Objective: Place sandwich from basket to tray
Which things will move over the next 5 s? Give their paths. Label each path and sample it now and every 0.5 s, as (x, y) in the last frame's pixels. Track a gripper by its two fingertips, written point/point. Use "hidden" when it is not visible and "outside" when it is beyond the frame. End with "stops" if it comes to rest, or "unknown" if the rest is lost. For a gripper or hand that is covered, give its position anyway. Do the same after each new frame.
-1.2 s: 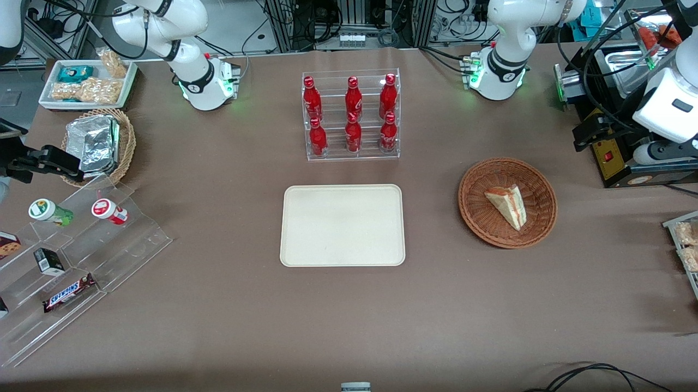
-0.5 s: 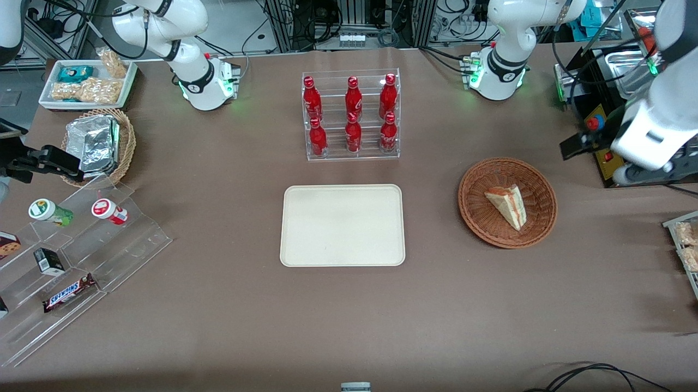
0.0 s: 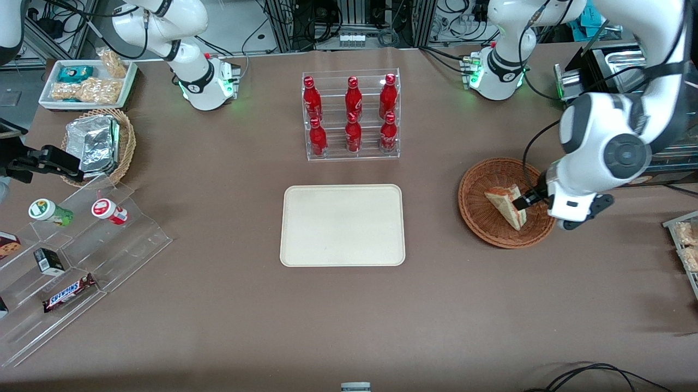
wrapped triangular sandwich: (508, 206) (508, 206) (508, 206) (507, 207) (450, 204) (379, 214) (354, 219) stops
gripper: (519, 202)/(547, 185) (506, 200)/(528, 181) (500, 205)/(521, 186) (504, 202)/(511, 195) (451, 182)/(456, 180) (374, 198)/(379, 197) (348, 206)/(356, 206) (345, 212)/(374, 208) (438, 168)/(477, 159) (546, 147)/(591, 136) (581, 135)/(630, 128)

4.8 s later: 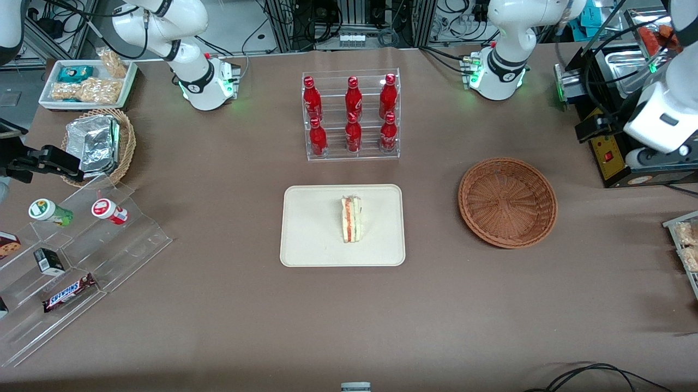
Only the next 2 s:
gripper: (582, 138)/(629, 130) (574, 133)/(622, 127) (555, 148)/(598, 140) (549, 143)/(593, 136) (555, 144)/(599, 136)

